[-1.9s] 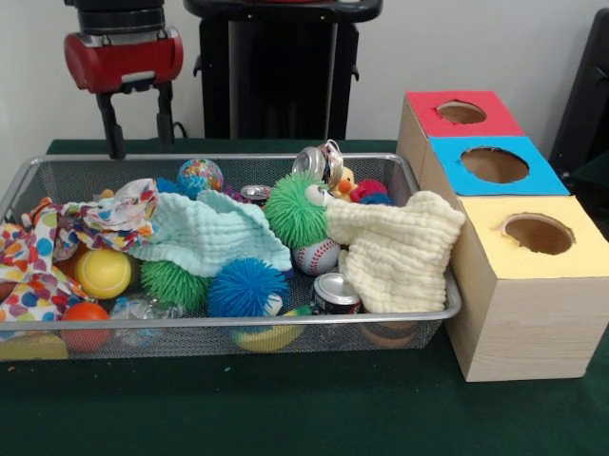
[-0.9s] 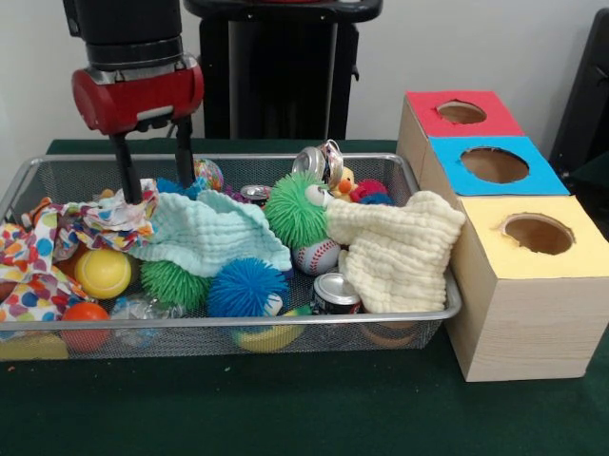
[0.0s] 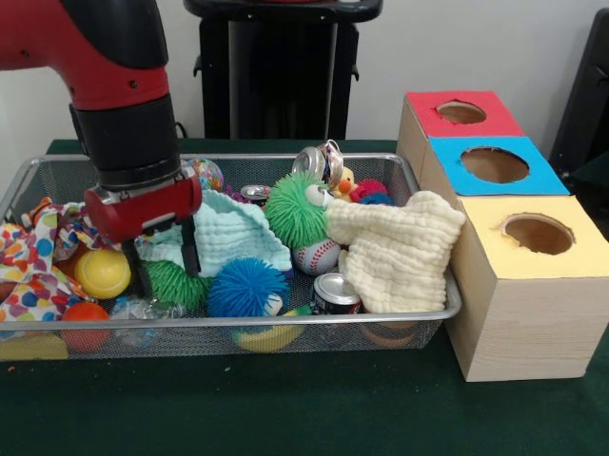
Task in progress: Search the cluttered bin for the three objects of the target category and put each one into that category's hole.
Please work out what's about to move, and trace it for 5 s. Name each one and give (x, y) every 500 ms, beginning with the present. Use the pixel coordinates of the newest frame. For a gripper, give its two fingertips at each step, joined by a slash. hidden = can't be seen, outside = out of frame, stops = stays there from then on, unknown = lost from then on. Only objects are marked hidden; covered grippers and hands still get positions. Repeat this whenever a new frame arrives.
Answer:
gripper: (185, 280)/(151, 296) (192, 288)/(159, 305) (180, 288)/(146, 305) (186, 296)/(152, 313) (191, 309)/(158, 327) (189, 324)/(156, 342) (194, 329)/(161, 348) (183, 337)/(172, 343) (177, 342)/(177, 342) (152, 321)/(152, 321) (131, 287)/(131, 287)

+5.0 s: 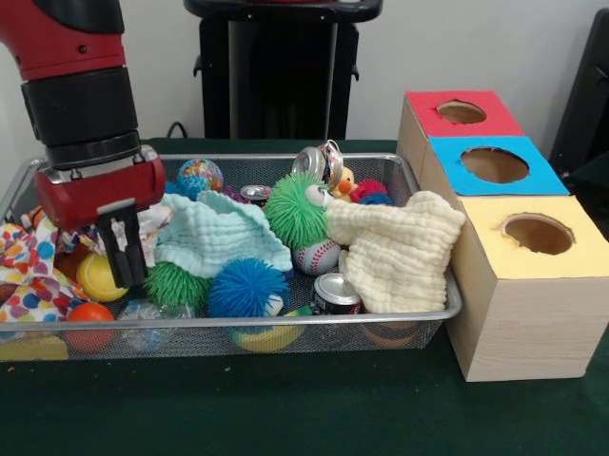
gripper: (131, 287)/(131, 287) (147, 305)/(147, 305) (156, 315)/(156, 315) (170, 306)/(137, 323) (153, 304)/(120, 320) (171, 311)/(138, 326) (182, 310)/(151, 324) (175, 310)/(144, 323) (174, 302)/(144, 314) (186, 298)/(158, 310) (182, 302)/(153, 313)

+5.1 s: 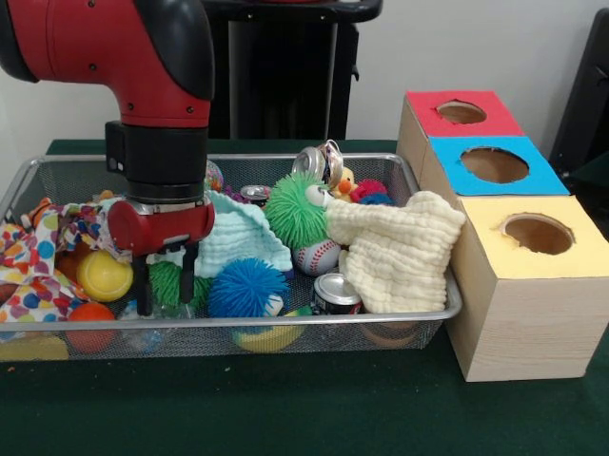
crushed clear plastic bottle: (153, 325) (149, 321) (150, 311) (149, 308) (144, 303) (127, 287) (108, 269) (105, 269) (103, 271) (107, 270) (109, 271)
yellow tennis ball: (105, 276) (105, 276) (104, 276) (104, 276) (103, 275) (101, 271) (97, 264) stops
polka-dot cloth: (108, 230) (108, 230) (108, 230) (108, 230) (107, 230) (105, 226) (103, 221) (103, 219) (103, 219) (103, 217) (104, 214)
gripper: (181, 303)/(152, 313) (190, 317)/(161, 327) (198, 326)/(171, 335) (194, 325)/(166, 334) (190, 325)/(162, 334) (157, 306)/(125, 313) (140, 287)/(106, 294) (136, 284)/(102, 291) (116, 287)/(115, 287) (122, 281)/(120, 282) (137, 245)/(137, 245)

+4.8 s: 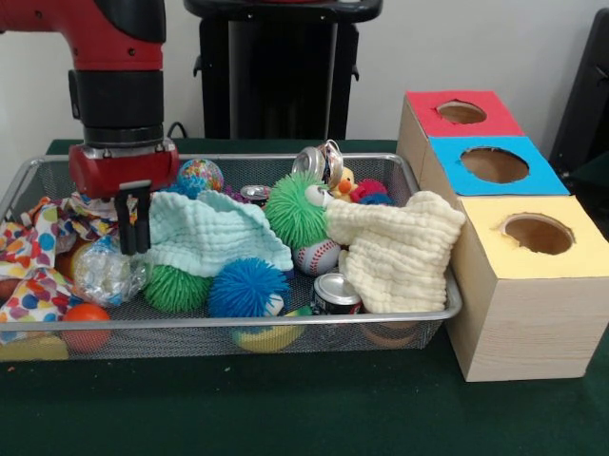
gripper: (133, 255)/(133, 255) (138, 230)/(138, 230) (129, 219)/(129, 219) (116, 198)/(116, 198) (117, 187)/(117, 187) (137, 175)/(137, 175) (170, 167)/(170, 167) (202, 162)/(160, 158) (188, 159)/(146, 154) (144, 171)/(107, 165) (111, 204)/(80, 196)

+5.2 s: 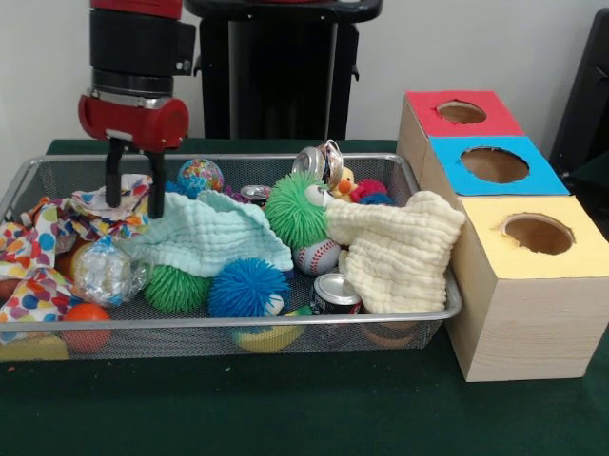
crushed clear plastic bottle: (109, 272) (109, 272) (109, 272) (109, 272) (112, 275) (131, 308) stops
yellow tennis ball: (97, 263) (97, 263) (97, 263) (97, 263) (97, 264) (99, 267) (99, 268) (101, 271) stops
polka-dot cloth: (106, 209) (106, 209) (104, 209) (103, 208) (105, 212) (109, 218) (109, 221) (108, 225) stops
gripper: (136, 212)/(104, 203) (147, 222)/(115, 213) (111, 229)/(81, 220) (114, 230)/(84, 221) (127, 236)/(96, 228) (151, 249)/(121, 243) (155, 259)/(125, 255) (164, 270)/(135, 270) (180, 275)/(150, 276) (182, 275)/(152, 276) (183, 277)/(154, 279)

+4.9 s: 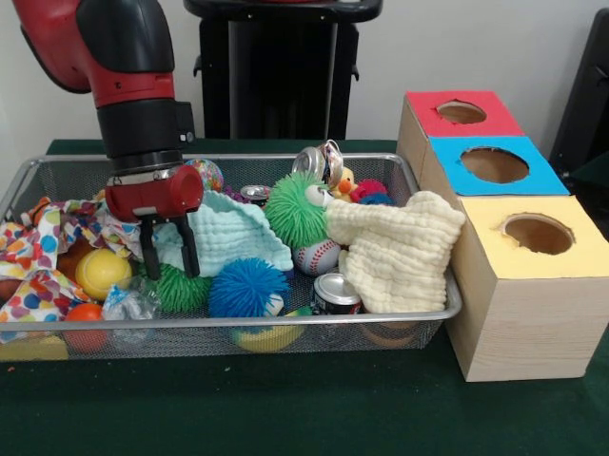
crushed clear plastic bottle: (131, 313) (131, 313) (131, 313) (131, 313) (131, 313) (131, 313) (133, 313) (132, 313) (140, 312) (140, 310) (143, 292)
yellow tennis ball: (104, 274) (104, 274) (104, 274) (103, 274) (103, 274) (104, 278) (106, 283) (107, 285) stops
polka-dot cloth: (108, 227) (108, 227) (108, 227) (108, 226) (106, 226) (103, 231) (102, 237) stops
gripper: (183, 277)/(154, 278) (186, 278)/(157, 280) (183, 277)/(154, 279) (166, 271)/(137, 273) (152, 266)/(123, 268) (142, 279)/(114, 280) (147, 290)/(121, 292) (144, 301)/(118, 304) (144, 309)/(133, 311) (142, 308)/(135, 309) (143, 294)/(135, 295)

